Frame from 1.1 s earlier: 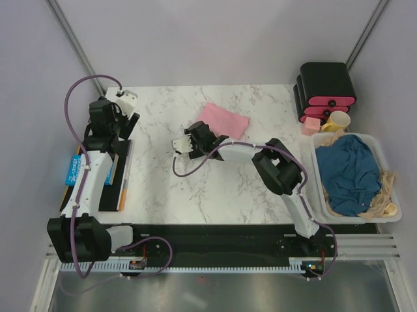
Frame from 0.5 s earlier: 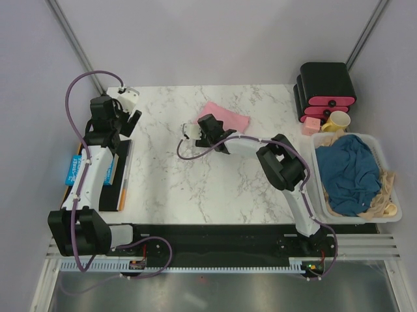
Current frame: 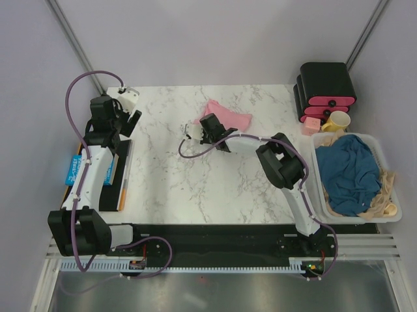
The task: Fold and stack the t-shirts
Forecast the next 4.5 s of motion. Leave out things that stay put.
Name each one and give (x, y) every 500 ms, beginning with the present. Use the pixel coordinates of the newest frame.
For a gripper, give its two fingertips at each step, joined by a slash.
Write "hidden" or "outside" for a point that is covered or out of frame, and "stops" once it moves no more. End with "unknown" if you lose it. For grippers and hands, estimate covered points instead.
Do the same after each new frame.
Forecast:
folded pink t-shirt: (223, 120) (254, 110) (265, 107) (264, 108) (263, 105) (262, 102) stops
robot's left gripper: (105, 112)/(127, 122) (106, 112)/(127, 123) (106, 110)/(128, 120) (109, 111)/(129, 121) (110, 109)/(131, 119) (112, 105)/(133, 116) (113, 103)/(133, 114) (127, 105)/(147, 117) (158, 117)/(173, 130) (158, 117)/(175, 128)
robot's right gripper: (217, 133)/(217, 133) (253, 120)/(253, 120) (262, 119)/(262, 119) (256, 121)/(256, 121) (258, 120)/(258, 120) (258, 112)/(258, 112) (265, 113)/(263, 97) (257, 115)/(264, 95) (255, 131)/(266, 119) (271, 121)/(289, 112)

